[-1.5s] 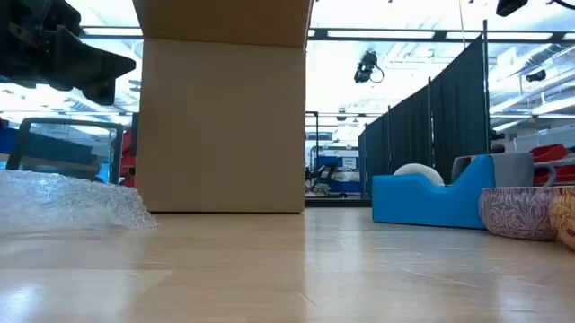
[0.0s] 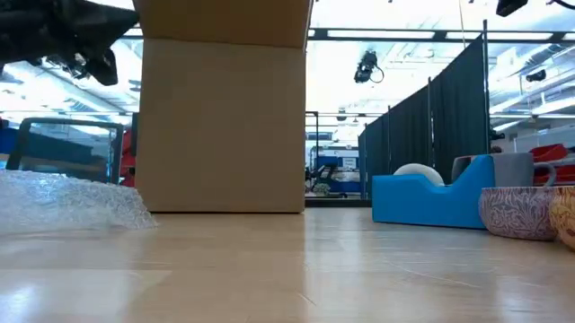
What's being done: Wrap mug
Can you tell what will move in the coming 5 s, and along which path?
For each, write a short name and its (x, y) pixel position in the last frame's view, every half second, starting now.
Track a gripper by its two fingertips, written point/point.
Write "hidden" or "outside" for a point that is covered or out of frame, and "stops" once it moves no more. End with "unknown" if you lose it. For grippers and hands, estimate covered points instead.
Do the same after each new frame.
bubble wrap sheet: (63, 203) (63, 203) (63, 203) (63, 203) (63, 203) (65, 201) (66, 201) (110, 193) (165, 183) (220, 172) (226, 172)

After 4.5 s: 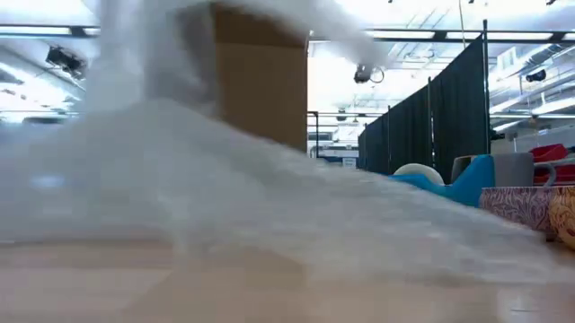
bubble wrap sheet: (220, 172) (226, 172) (229, 170) (229, 170) (225, 163) (243, 169) (258, 170) (279, 168) (306, 159) (326, 148) (331, 155)
left gripper: outside outside outside outside outside (110, 13)/(117, 7) (94, 85)/(130, 72) (116, 142)/(140, 132) (158, 179)/(170, 174) (217, 193)/(230, 188) (235, 201)/(247, 197)
right gripper: outside outside (391, 29)/(367, 5) (365, 42)/(329, 20) outside outside outside outside outside outside outside

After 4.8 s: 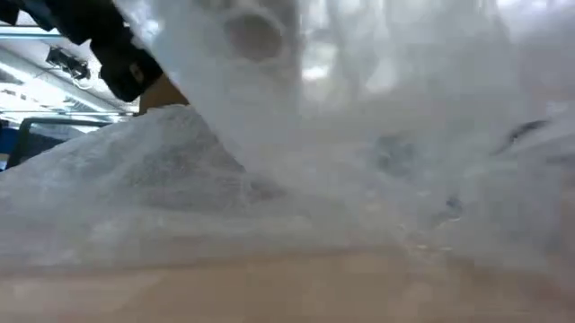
bubble wrap sheet: (323, 148) (341, 166) (270, 166) (256, 184) (265, 193) (257, 184) (254, 183) (271, 202) (274, 206) (244, 173) (258, 150)
left gripper: (252, 193)/(265, 188) (211, 213)/(219, 209) (40, 201)/(52, 199) outside outside outside outside outside (155, 58)/(164, 52) (57, 97)/(72, 92) outside
right gripper: outside outside outside (135, 9)/(148, 16) (104, 43)/(117, 56) outside outside (477, 61)/(483, 57) (500, 80)/(506, 72) (441, 52)/(452, 46) (384, 29)/(398, 27)

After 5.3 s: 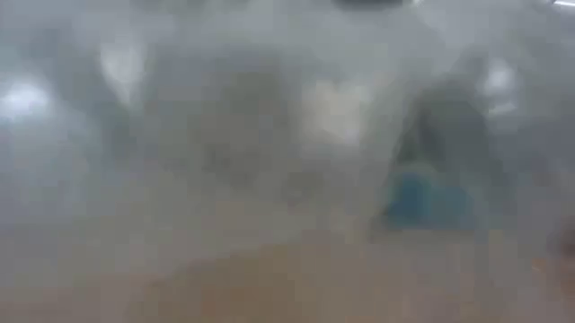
bubble wrap sheet: (287, 144) (272, 191) (263, 206) (240, 205) (245, 212) (247, 216) (215, 210) (201, 207) (193, 204) (219, 205) (251, 217)
left gripper: outside (114, 178)/(126, 174) (124, 156)/(134, 153) (70, 157)/(77, 153) outside (112, 66)/(123, 61) (188, 109)/(201, 100) (206, 190)/(218, 184) (150, 223)/(165, 218) (180, 223)/(204, 218) (238, 231)/(257, 227)
right gripper: (359, 22)/(373, 22) outside (362, 221)/(374, 219) (307, 214)/(320, 214) (301, 214)/(314, 214) (321, 187)/(331, 184) (326, 188)/(333, 187) (312, 174)/(318, 175) (350, 135)/(357, 139) (418, 114)/(430, 113) (464, 95)/(472, 92)

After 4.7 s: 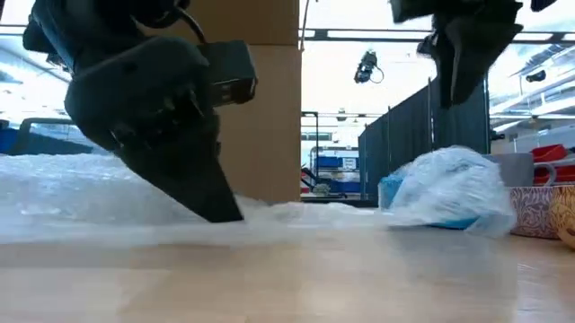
bubble wrap sheet: (243, 206) (256, 224) (271, 233) (274, 235) (274, 233) (274, 233) (273, 232) (265, 223) (247, 211) (247, 211) (255, 214)
grey mug: (512, 184) (512, 184) hidden hidden hidden (494, 151) (433, 98) (368, 92) (308, 107) (254, 137) (287, 147)
left gripper: (216, 223)/(243, 220) (252, 236)/(267, 231) (254, 241)/(268, 233) (260, 239)/(273, 230) (283, 223)/(294, 214) (304, 190)/(318, 183) (206, 154)/(217, 149) (221, 225)/(232, 222) (177, 199)/(188, 197) (66, 127)/(89, 123) (44, 117)/(72, 112)
right gripper: (445, 109)/(458, 104) (476, 86)/(482, 84) (497, 141)/(506, 140) (476, 166)/(492, 166) (469, 179)/(492, 179) (492, 151)/(485, 145) (441, 97)/(443, 85) (391, 93)/(387, 78) (335, 118)/(326, 99) (273, 150)/(269, 128) (313, 158)/(303, 135)

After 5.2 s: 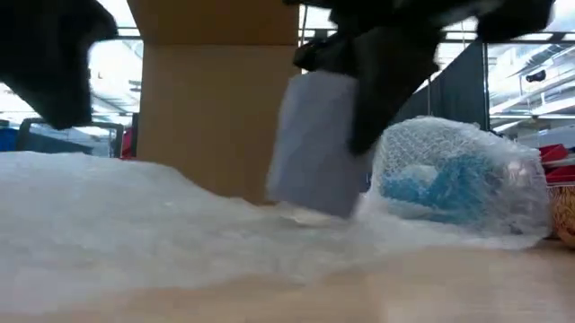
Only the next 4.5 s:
bubble wrap sheet: (261, 215) (261, 215) (256, 215) (252, 215) (252, 215) (252, 215) (255, 211) (263, 206) (261, 188) (271, 180)
grey mug: (323, 145) (294, 142) (279, 154) (269, 167) stops
left gripper: (59, 129)/(88, 124) (114, 131)/(138, 125) (137, 126)/(158, 121) (154, 118)/(171, 113) (179, 114)/(191, 108) (192, 139)/(204, 131) (214, 148)/(225, 141) (194, 158)/(205, 151) (185, 122)/(197, 114) outside
right gripper: (356, 154)/(341, 133) (321, 151)/(311, 127) (304, 146)/(292, 123) (313, 123)/(297, 107) (399, 60)/(377, 62) (426, 102)/(419, 104) (409, 108)/(403, 104) (396, 101)/(389, 97) (392, 70)/(379, 56) (406, 53)/(392, 39)

